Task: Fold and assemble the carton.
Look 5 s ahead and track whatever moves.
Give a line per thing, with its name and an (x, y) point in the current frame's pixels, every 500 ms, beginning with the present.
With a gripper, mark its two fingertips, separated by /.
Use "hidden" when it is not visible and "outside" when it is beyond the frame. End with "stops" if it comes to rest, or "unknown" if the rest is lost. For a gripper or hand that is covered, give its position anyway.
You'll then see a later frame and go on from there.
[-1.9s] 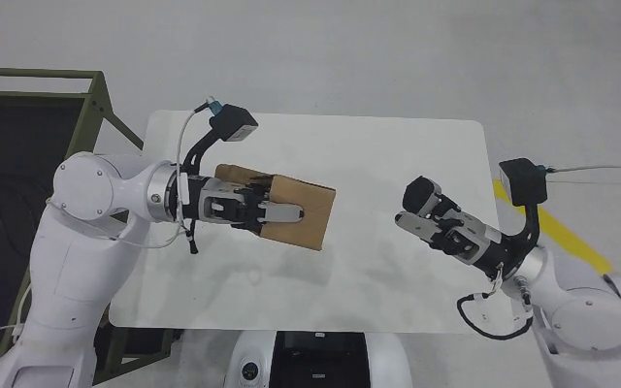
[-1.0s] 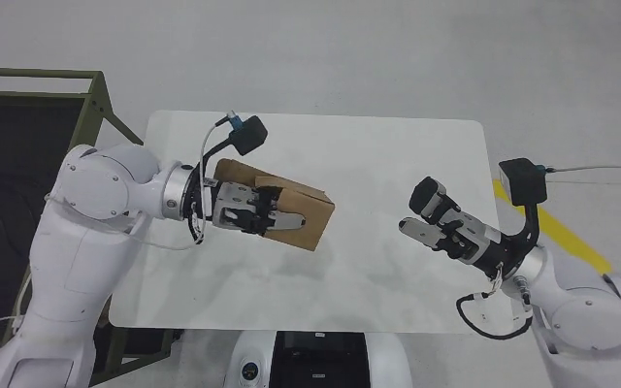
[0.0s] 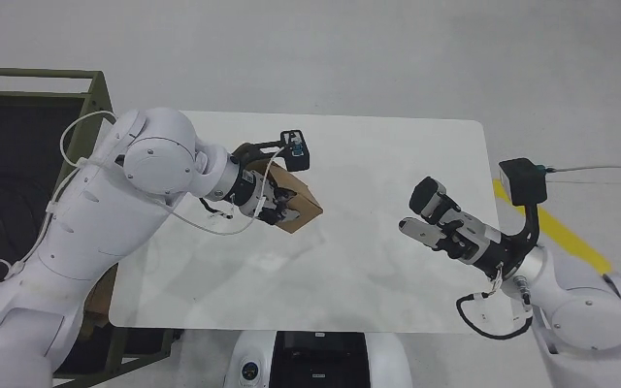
brown cardboard carton: (278, 191) (280, 203) (282, 215) (282, 221) (282, 226) (284, 230) (291, 233) stops
robot's left gripper: (298, 216)/(298, 217) (304, 228)/(305, 228) (292, 242)/(292, 242) (284, 242)/(284, 243) (275, 249)/(275, 250) (287, 252)/(287, 252) (293, 246)/(290, 263) (296, 236)/(291, 268) (294, 218)/(284, 282) (283, 192)/(287, 268) (227, 161)/(264, 222)

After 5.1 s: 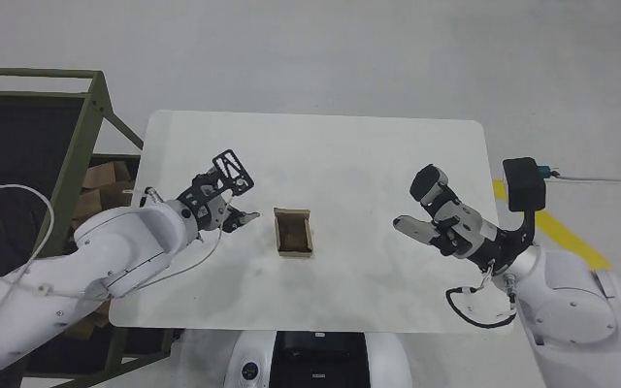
robot's left gripper: (220, 163)/(259, 220) (211, 182)/(244, 236) (221, 188)/(253, 244) (236, 190)/(266, 233) (261, 192)/(282, 228) (279, 192)/(290, 217) (284, 185)/(295, 213) (265, 177)/(284, 231) (240, 183)/(265, 233) (243, 188)/(267, 238) (244, 185)/(271, 231)
robot's right gripper: (396, 226)/(410, 174) (396, 226)/(410, 174) (396, 226)/(410, 174) (396, 226)/(410, 174) (396, 226)/(410, 174) (396, 226)/(410, 174) (396, 226)/(410, 174) (369, 230)/(395, 180) (311, 239)/(346, 194) (310, 241)/(347, 198) (304, 238)/(346, 208)

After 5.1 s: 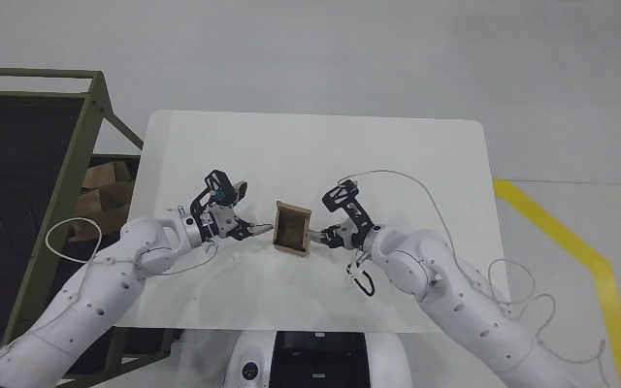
robot's left gripper: (246, 185)/(272, 230) (250, 185)/(276, 230) (256, 188)/(281, 231) (262, 190)/(285, 234) (262, 190)/(285, 234) (264, 193)/(287, 237) (261, 188)/(285, 232) (244, 172)/(275, 212) (255, 166)/(286, 208) (257, 169)/(286, 212) (256, 171)/(284, 215)
robot's right gripper: (304, 237)/(346, 207) (300, 234)/(343, 206) (296, 234)/(338, 207) (295, 236)/(337, 209) (295, 237)/(337, 210) (294, 238)/(336, 211) (293, 239)/(335, 211) (290, 238)/(332, 209) (294, 254)/(333, 221) (295, 259)/(333, 227) (295, 247)/(335, 219)

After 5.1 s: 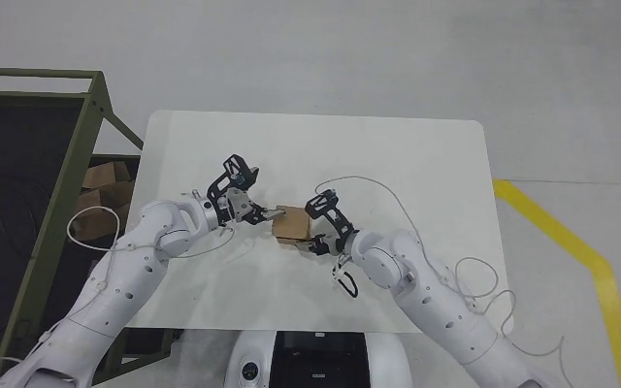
robot's right gripper: (295, 247)/(335, 219) (288, 253)/(325, 213) (290, 249)/(330, 209) (287, 249)/(327, 208) (288, 245)/(329, 205) (285, 247)/(326, 203) (285, 251)/(320, 201) (280, 254)/(312, 202) (282, 249)/(316, 199) (285, 245)/(319, 196) (286, 242)/(321, 194)

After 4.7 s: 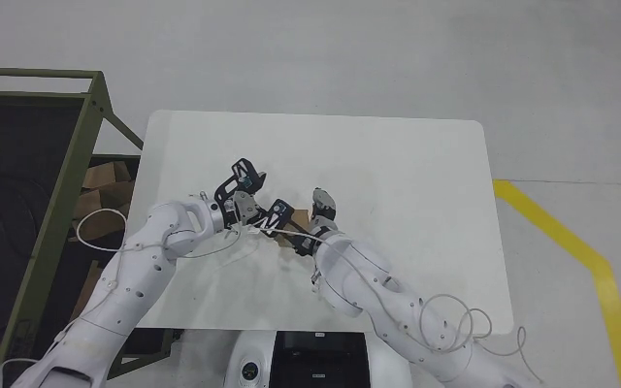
brown cardboard carton: (292, 228) (292, 227) (292, 223) (292, 222) (292, 221) (292, 219) stops
robot's left gripper: (264, 176)/(290, 221) (265, 177)/(290, 221) (265, 177)/(290, 221) (264, 176)/(290, 220) (265, 177)/(290, 221) (264, 177)/(289, 222) (262, 175)/(288, 218) (259, 173)/(286, 215) (251, 169)/(282, 206) stops
robot's right gripper: (286, 243)/(320, 195) (286, 241)/(321, 194) (286, 240)/(322, 193) (285, 243)/(317, 194) (286, 239)/(319, 192) (284, 236)/(319, 190) (280, 240)/(312, 191) (284, 233)/(306, 197) (281, 237)/(301, 200) (286, 232)/(298, 199) (288, 227)/(296, 197)

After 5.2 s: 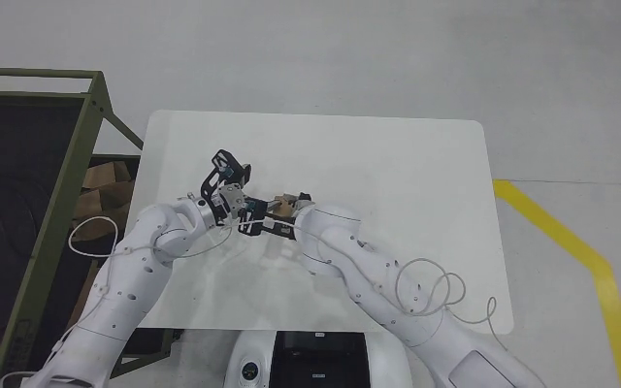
robot's left gripper: (249, 169)/(281, 206) (250, 169)/(282, 207) (243, 166)/(276, 201) (228, 165)/(263, 198) (224, 170)/(261, 202) (225, 171)/(261, 204) (222, 172)/(258, 205) stops
robot's right gripper: (287, 227)/(295, 197) (286, 225)/(292, 199) (287, 223)/(293, 200) (285, 223)/(289, 199) (280, 224)/(283, 200) (279, 222)/(282, 197) (279, 219)/(281, 194) (285, 218)/(287, 194) (285, 216)/(287, 192) (286, 211)/(288, 194) (286, 207)/(288, 196)

